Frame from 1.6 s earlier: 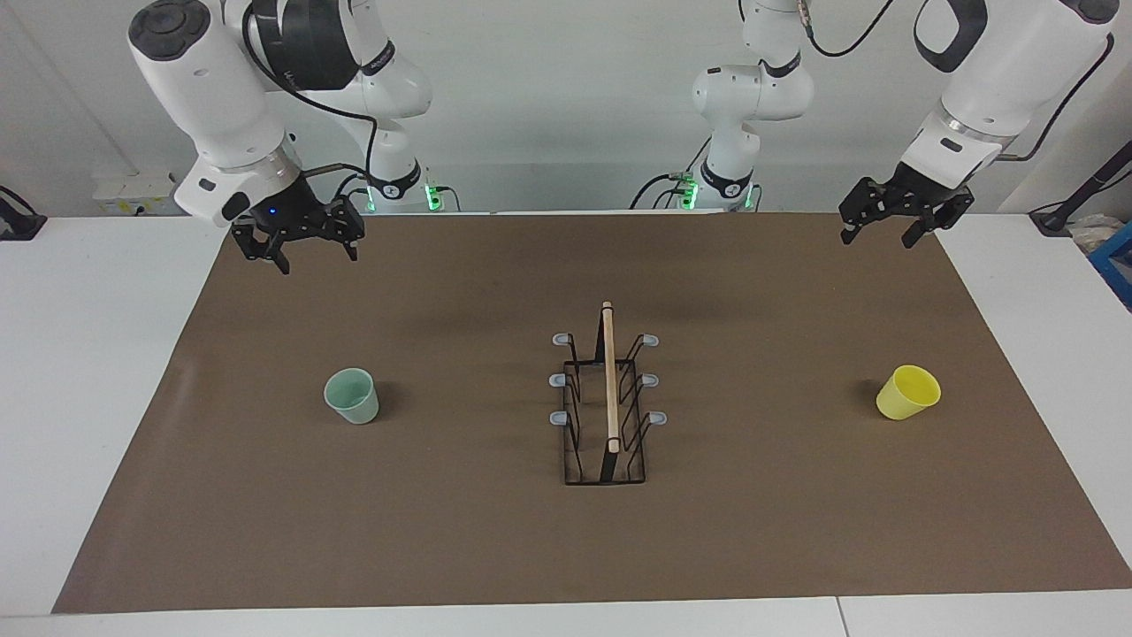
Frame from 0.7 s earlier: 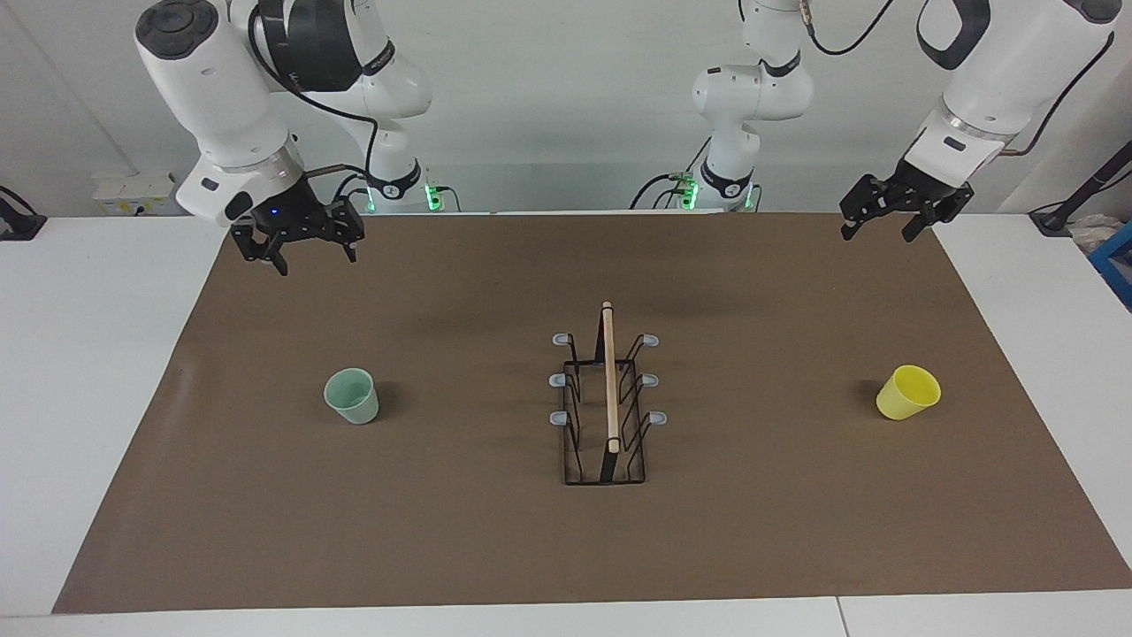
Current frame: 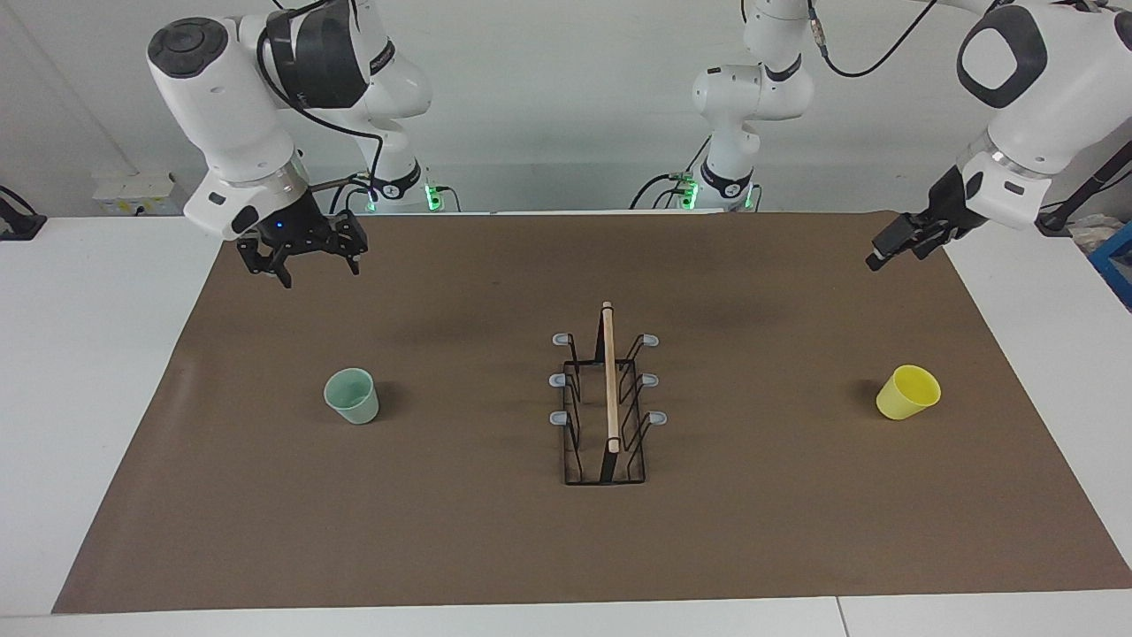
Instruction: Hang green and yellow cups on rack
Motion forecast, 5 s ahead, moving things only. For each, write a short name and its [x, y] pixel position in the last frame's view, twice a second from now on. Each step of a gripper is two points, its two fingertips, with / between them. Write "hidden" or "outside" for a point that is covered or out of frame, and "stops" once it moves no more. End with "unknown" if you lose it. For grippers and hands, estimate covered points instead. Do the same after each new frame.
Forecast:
yellow cup: [907, 393] [907, 393] [907, 393] [907, 393] [907, 393] [907, 393] [906, 393] [905, 396] [904, 405] [895, 400] [860, 376]
robot's left gripper: [874, 264]/[917, 254] [914, 326]/[937, 300] [929, 378]/[938, 341] [969, 410]/[957, 368] [981, 420]/[954, 377] [963, 409]/[932, 368] [924, 408]/[886, 372] [915, 423]/[874, 387] [902, 435]/[872, 410] [922, 436]/[894, 409] [890, 409]/[876, 381]
robot's right gripper: [291, 282]/[353, 271] [300, 320]/[359, 309] [289, 373]/[341, 346] [318, 383]/[355, 350] [331, 391]/[341, 348] [352, 411]/[350, 368] [356, 407]/[352, 363] [346, 401]/[342, 355] [349, 403]/[340, 356] [357, 408]/[345, 361] [373, 417]/[362, 373]

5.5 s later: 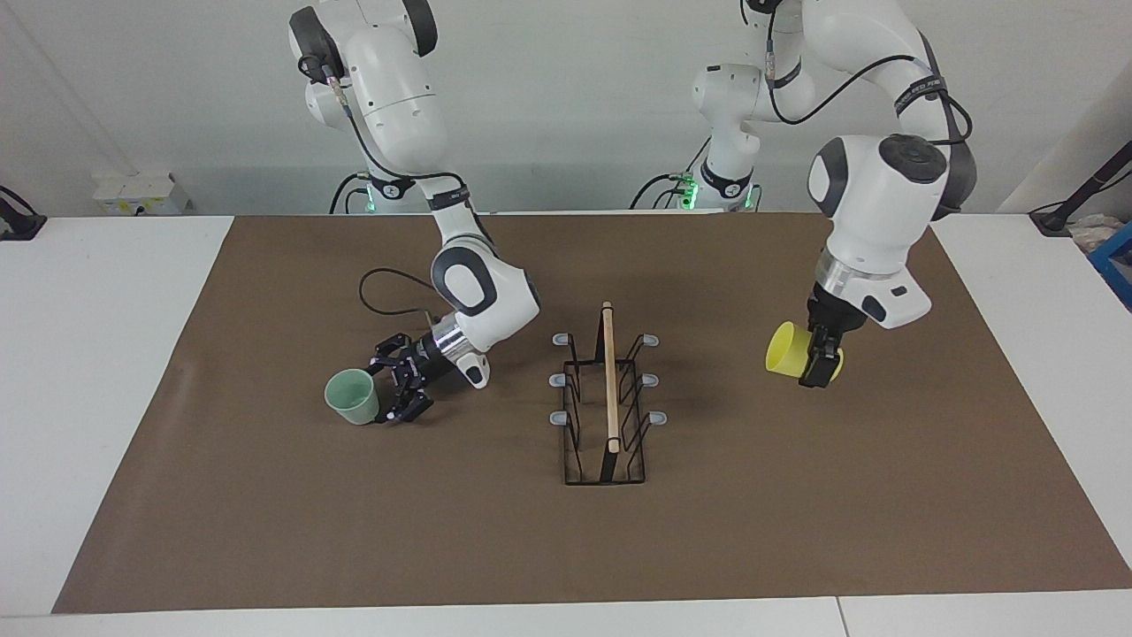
green cup: [352, 396] [352, 396] [345, 395] [343, 383] [341, 352] [360, 320] [400, 297] [436, 278] [434, 268] [454, 268] [498, 278]
yellow cup: [803, 354] [744, 350] [695, 333] [670, 323] [652, 335] [640, 353] stops
robot's left gripper: [806, 386]/[807, 357] [751, 380]/[761, 354] [694, 358]/[713, 339] [669, 348]/[693, 331] [653, 347]/[679, 333] [645, 348]/[682, 329] [691, 357]/[736, 335] [774, 340]/[827, 326] [852, 291]/[913, 292] [856, 250]/[918, 259] [853, 237]/[913, 247]
robot's right gripper: [377, 421]/[364, 379] [360, 430]/[346, 390] [353, 430]/[340, 393] [346, 422]/[337, 395] [352, 381]/[355, 354] [368, 352]/[381, 325] [413, 324]/[429, 297] [452, 306]/[467, 275] [446, 301]/[459, 268] [470, 291]/[484, 258] [520, 292]/[537, 260]

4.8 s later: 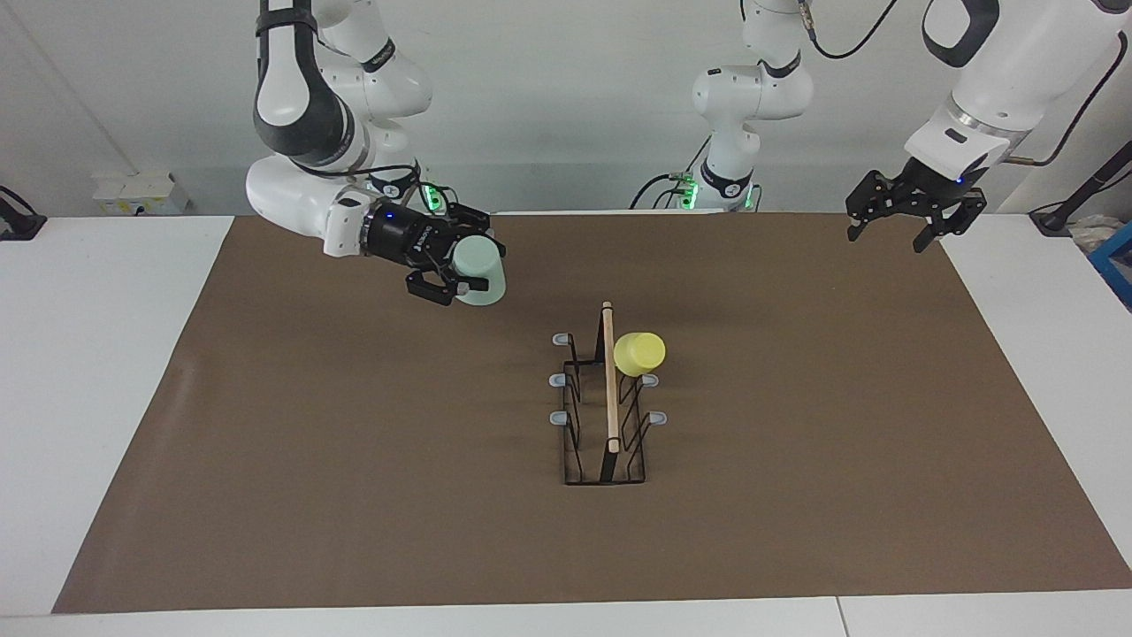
green cup: [478, 271] [540, 292] [553, 300] [561, 314] [566, 332] [570, 344] [565, 352] stops
robot's right gripper: [495, 288]/[510, 255] [553, 306]/[569, 276] [572, 313]/[587, 284] [577, 333]/[592, 305] [578, 348]/[592, 321] [581, 354]/[594, 327] [573, 360]/[593, 319] [561, 332]/[578, 287] [509, 288]/[520, 233] [448, 274]/[468, 220] [374, 288]/[419, 252]

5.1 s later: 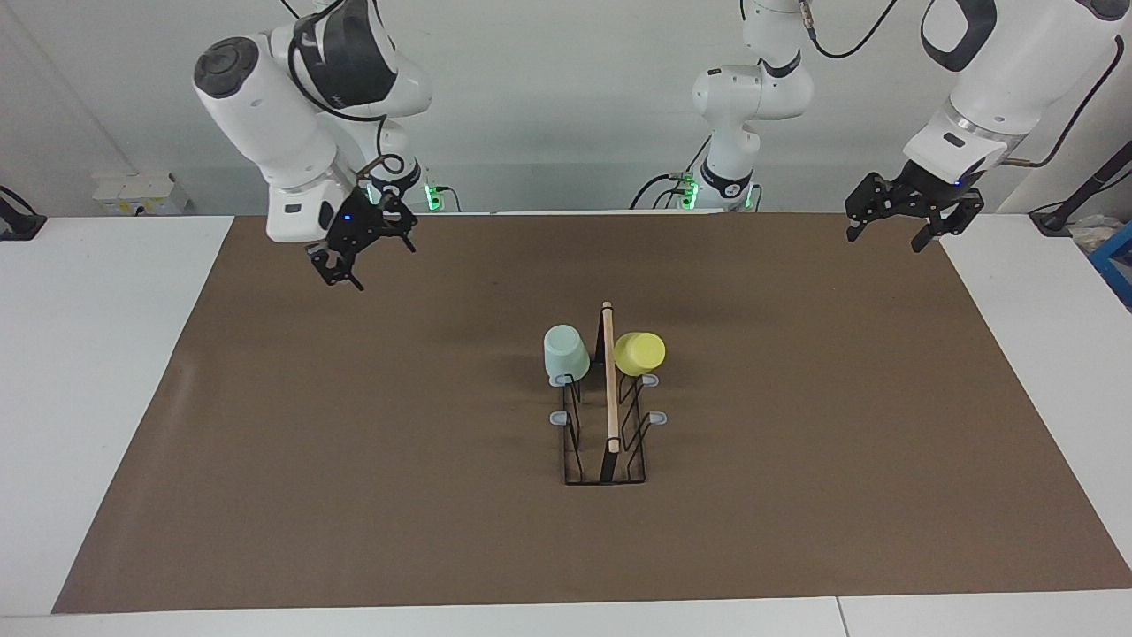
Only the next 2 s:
robot's right gripper: [362, 286]/[409, 251] [308, 274]/[365, 255] [314, 278]/[372, 262] [314, 290]/[372, 275] [322, 296]/[380, 280]

